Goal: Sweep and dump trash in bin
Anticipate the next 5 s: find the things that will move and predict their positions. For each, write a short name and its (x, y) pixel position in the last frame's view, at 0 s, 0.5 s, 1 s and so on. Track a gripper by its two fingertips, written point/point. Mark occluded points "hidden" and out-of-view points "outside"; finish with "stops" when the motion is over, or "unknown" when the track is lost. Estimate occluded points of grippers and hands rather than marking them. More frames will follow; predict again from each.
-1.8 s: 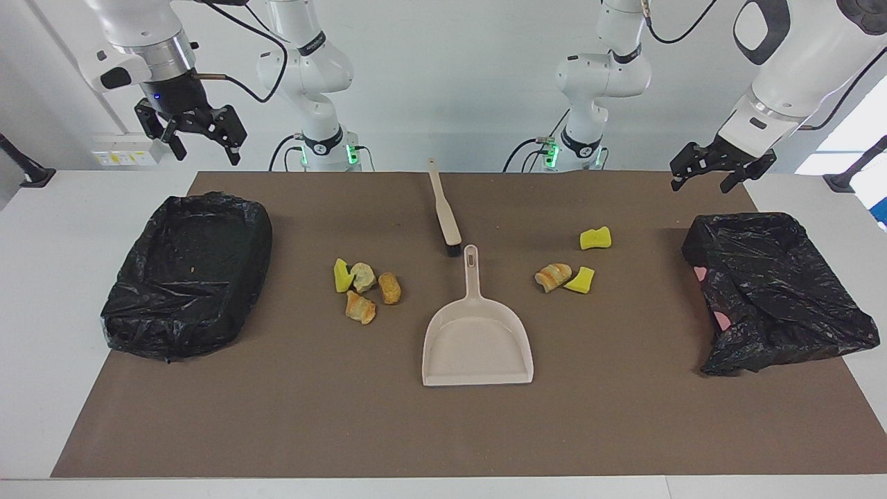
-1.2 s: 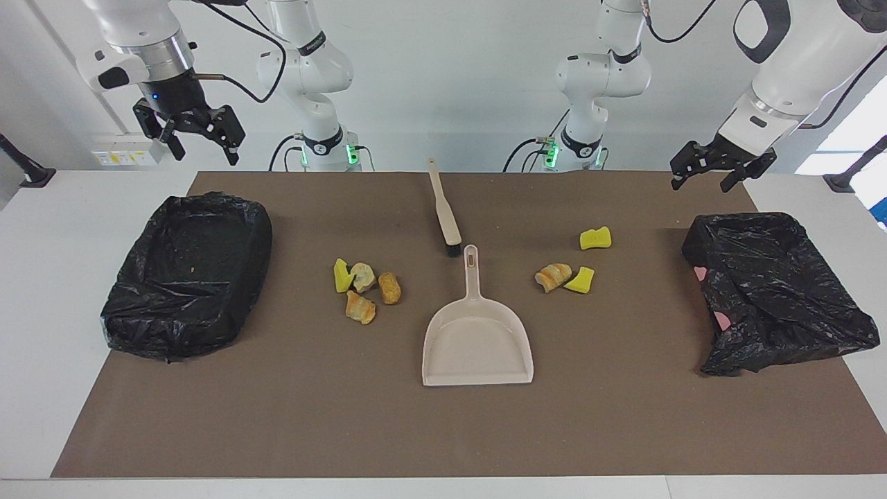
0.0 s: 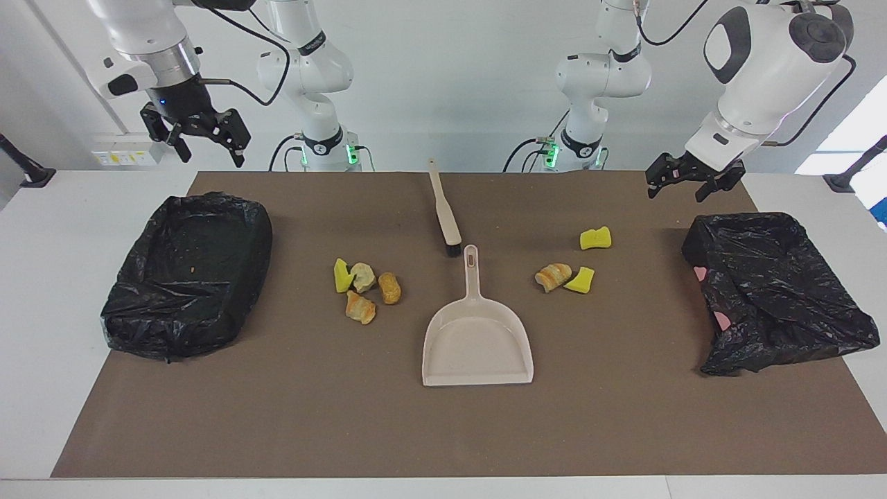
beige dustpan: (477, 334) (477, 334) (477, 334) (477, 334) (477, 334) (477, 334) (477, 334) (477, 334) (479, 336) (480, 337) (446, 319)
beige hand brush: (445, 212) (445, 212) (445, 212) (445, 212) (445, 212) hidden hidden hidden hidden hidden (470, 224)
robot's left gripper: (652, 195)/(697, 199) (629, 195)/(672, 199) (566, 205)/(606, 211) (505, 210)/(540, 216) (452, 190)/(485, 194) (430, 185)/(462, 188) (415, 185)/(446, 187) (416, 187)/(441, 188) (431, 192)/(440, 192) (437, 195)/(446, 194) (461, 200)/(470, 199)
robot's right gripper: (189, 159)/(239, 164) (217, 178)/(266, 181) (280, 215)/(327, 216) (363, 269)/(407, 272) (401, 283)/(443, 284) (429, 279)/(469, 277) (453, 275)/(492, 271) (456, 279)/(489, 276) (462, 282)/(475, 280) (451, 282)/(463, 276) (388, 273)/(399, 264)

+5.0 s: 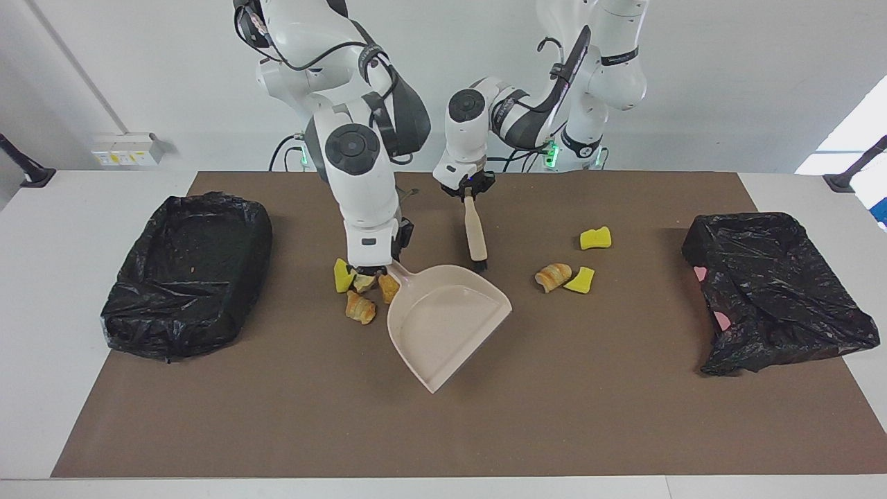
beige dustpan: (441, 317) (434, 285) (438, 256) (463, 255) (479, 258) (474, 266) (466, 268) (458, 269) (455, 270) (454, 271) (434, 270)
beige hand brush: (473, 225) (525, 235) (597, 236) (608, 227) (608, 232) (592, 253) (558, 256) (522, 250) (516, 256) (523, 259) (534, 252)
yellow sponge piece: (595, 238) (595, 238) (595, 238) (600, 233) (599, 238) (580, 255) (542, 255) (500, 250) (465, 251) (452, 253) (435, 251)
yellow and green sponge wedge: (581, 280) (583, 279) (585, 279) (585, 279) (585, 279) (576, 280) (544, 281) (508, 280) (479, 284) (469, 286) (447, 286)
small croissant: (553, 276) (556, 278) (557, 279) (557, 279) (557, 279) (552, 279) (526, 279) (490, 281) (457, 282) (444, 284) (419, 283)
robot's left gripper: (464, 201)/(473, 199) (510, 211)/(519, 208) (571, 218)/(579, 211) (587, 208)/(593, 201) (578, 220)/(587, 215) (573, 233)/(583, 232) (543, 228)/(552, 228) (483, 217)/(492, 218) (488, 226)/(497, 227) (524, 229)/(533, 229) (506, 214)/(516, 213)
robot's right gripper: (382, 272)/(393, 262) (369, 257)/(375, 245) (378, 252)/(379, 240) (415, 242)/(417, 231) (429, 250)/(431, 239) (420, 249)/(424, 239) (412, 247)/(417, 237) (403, 246)/(408, 236) (403, 246)/(408, 236) (397, 248)/(403, 238) (332, 224)/(342, 214)

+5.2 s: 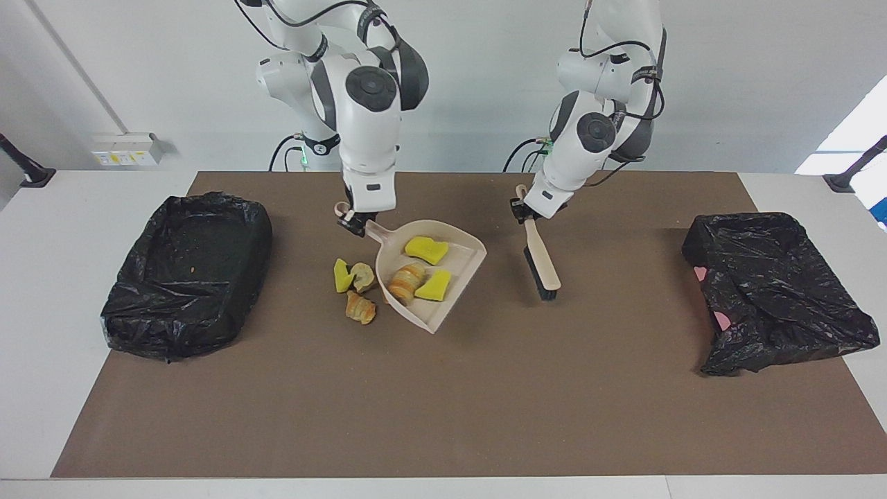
beige dustpan: (423, 269) (241, 223) (145, 207) (146, 214) (152, 220) (153, 220) (153, 212) (166, 186) (230, 201) (261, 214) (377, 270)
beige hand brush: (538, 248) (482, 214) stops
yellow sponge piece: (425, 249) (254, 203) (156, 187) (168, 200) (181, 211) (188, 216) (193, 221) (198, 230) stops
yellow and green sponge wedge: (434, 286) (250, 234) (158, 216) (195, 230) (226, 237) (236, 236) (236, 236) (236, 236) hidden hidden (236, 236)
small croissant: (405, 283) (219, 237) (128, 217) (165, 233) (203, 249) (220, 255) stops
robot's left gripper: (487, 201)/(497, 200) (466, 189)/(475, 188) (467, 193)/(476, 192) (468, 201)/(499, 198) (512, 213)/(547, 212) (594, 205)/(634, 206) (654, 189)/(698, 188) (668, 186)/(713, 187) stops
robot's right gripper: (285, 209)/(296, 200) (155, 188)/(167, 178) (61, 170)/(73, 159) (72, 188)/(79, 176) (79, 194)/(83, 181) (76, 179)/(83, 167) (92, 175)/(99, 163) (88, 123)/(99, 113) (175, 138)/(189, 133) (273, 173)/(288, 171) (368, 213)/(383, 213)

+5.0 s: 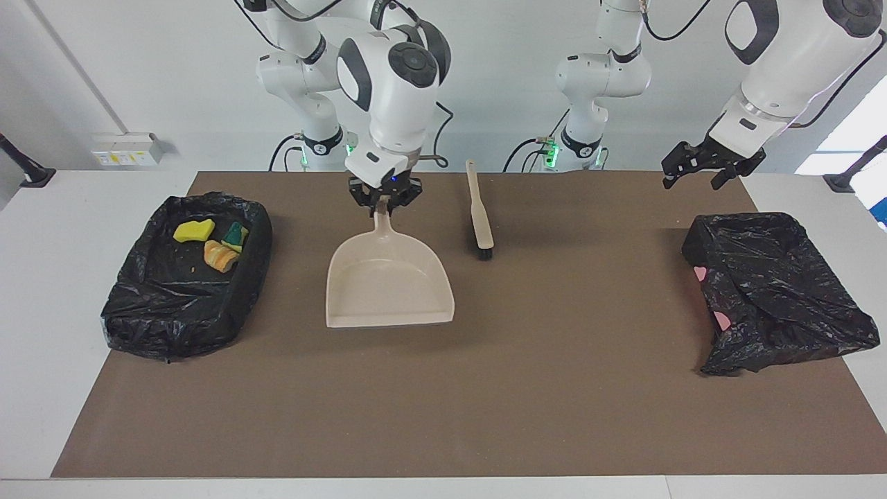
beige dustpan: (388, 276) (480, 319) (491, 327) (496, 334) (491, 337) (491, 337) (491, 337) (491, 337) (491, 337) (492, 338) (506, 347)
beige hand brush: (480, 215) hidden hidden hidden hidden (480, 215) (480, 215) (480, 215) (480, 215) (478, 215) (461, 222)
robot's left gripper: (670, 186)/(715, 186) (670, 186)/(715, 186) (670, 186)/(715, 186) (670, 186)/(716, 186) (669, 186)/(714, 187) (641, 205)/(687, 207) (571, 246)/(617, 249) (502, 277)/(543, 279) (472, 273)/(509, 275) (485, 278)/(497, 278) (497, 281)/(511, 282)
robot's right gripper: (379, 218)/(393, 218) (467, 258)/(481, 258) (482, 276)/(495, 275) (485, 280)/(498, 280) (470, 270)/(501, 270) (456, 198)/(494, 196) (453, 169)/(487, 164) (456, 180)/(487, 175) (460, 187)/(488, 182) (469, 189)/(478, 187) (455, 194)/(464, 193)

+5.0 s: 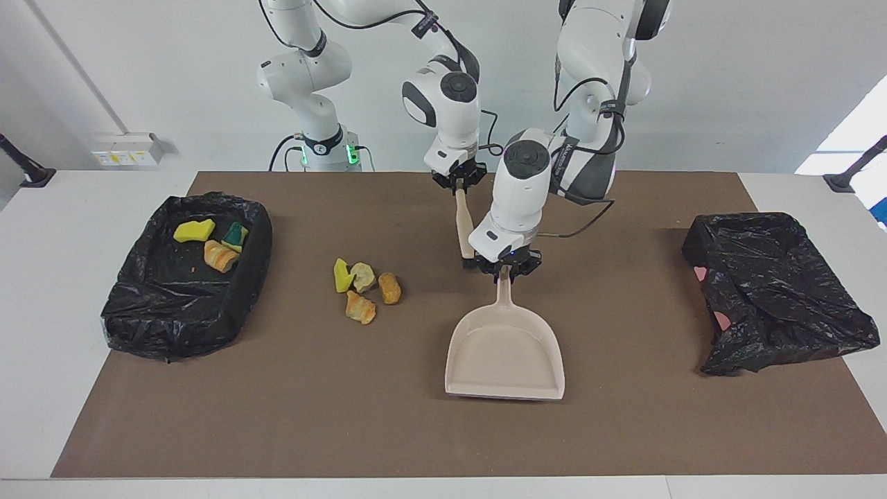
beige dustpan: (504, 348) (525, 329) (546, 310) (530, 298) (490, 272) (469, 263) (464, 263) (465, 266) stops
beige hand brush: (464, 222) (397, 231) (330, 241) (329, 247) (346, 260) (396, 256) (427, 249) (381, 257) (397, 285) (433, 268) (423, 254)
notched yellow sponge piece: (342, 276) (342, 276) (342, 276) (347, 276) (361, 275) (409, 267) (440, 260) (428, 267) (433, 266) (446, 253) (450, 251)
pale bread piece: (363, 277) (363, 277) (363, 277) (367, 276) (378, 274) (427, 270) (456, 267) (448, 270) (452, 272) (463, 265) (470, 262)
golden brown nugget: (389, 287) (389, 287) (389, 287) (391, 287) (395, 288) (422, 296) (441, 297) (446, 298) (457, 299) (471, 292) (479, 287)
small croissant: (360, 308) (360, 308) (360, 308) (363, 309) (370, 311) (392, 315) (399, 316) (399, 316) (420, 303) (454, 283) (460, 283)
robot's left gripper: (496, 281)/(509, 282) (535, 269)/(550, 272) (586, 244)/(599, 251) (580, 244)/(589, 254) (543, 242)/(547, 252) (521, 240)/(524, 250) stops
robot's right gripper: (458, 194)/(467, 193) (398, 185)/(409, 184) (323, 205)/(334, 205) (312, 220)/(322, 220) (334, 226)/(344, 225) (379, 228)/(389, 226) (418, 210)/(428, 207) (358, 213)/(369, 211) (367, 260)/(376, 258) (416, 228)/(426, 225) (379, 193)/(390, 192)

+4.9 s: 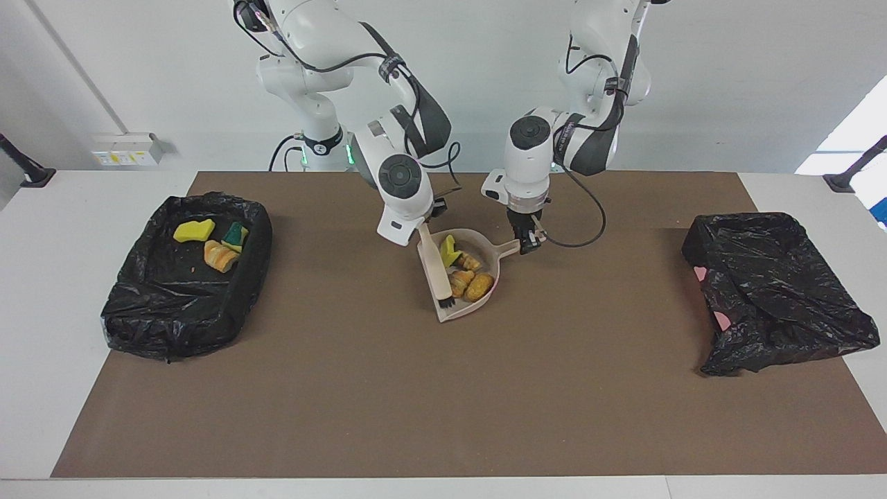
beige dustpan: (467, 270) (471, 272) (545, 264) (621, 257) (702, 245) (769, 249) (810, 255) (848, 248) (851, 241) (798, 262) (729, 283)
beige hand brush: (434, 262) (378, 220) (404, 209) (432, 199) (437, 205) stops
notched yellow sponge piece: (449, 251) (453, 251) (525, 242) (598, 232) (676, 222) (734, 232) (752, 249) (753, 255) (754, 255) hidden hidden
pale bread piece: (468, 262) (474, 263) (549, 256) (626, 249) (706, 236) (766, 243) (781, 257) (778, 266) (779, 268) hidden hidden
golden brown nugget: (478, 287) (484, 290) (561, 286) (640, 283) (723, 268) (786, 272) (802, 289) (796, 300) stops
small croissant: (460, 283) (461, 284) (535, 278) (611, 272) (693, 260) (756, 266) (773, 281) (770, 288) (771, 288) (771, 288) hidden
robot's left gripper: (516, 245)/(520, 255) (555, 254)/(559, 264) (625, 238)/(632, 250) (703, 235)/(711, 247) (804, 213)/(814, 225) (872, 211)/(883, 222) outside outside outside (827, 207)/(844, 214) (728, 217)/(745, 222)
robot's right gripper: (390, 203)/(400, 202) (376, 155)/(388, 156) (413, 154)/(423, 154) (427, 168)/(436, 168) (433, 179)/(442, 179) (432, 180)/(445, 180) (426, 182)/(457, 182) (396, 211)/(432, 213) (337, 228)/(378, 235) (236, 207)/(284, 214) (173, 149)/(225, 156)

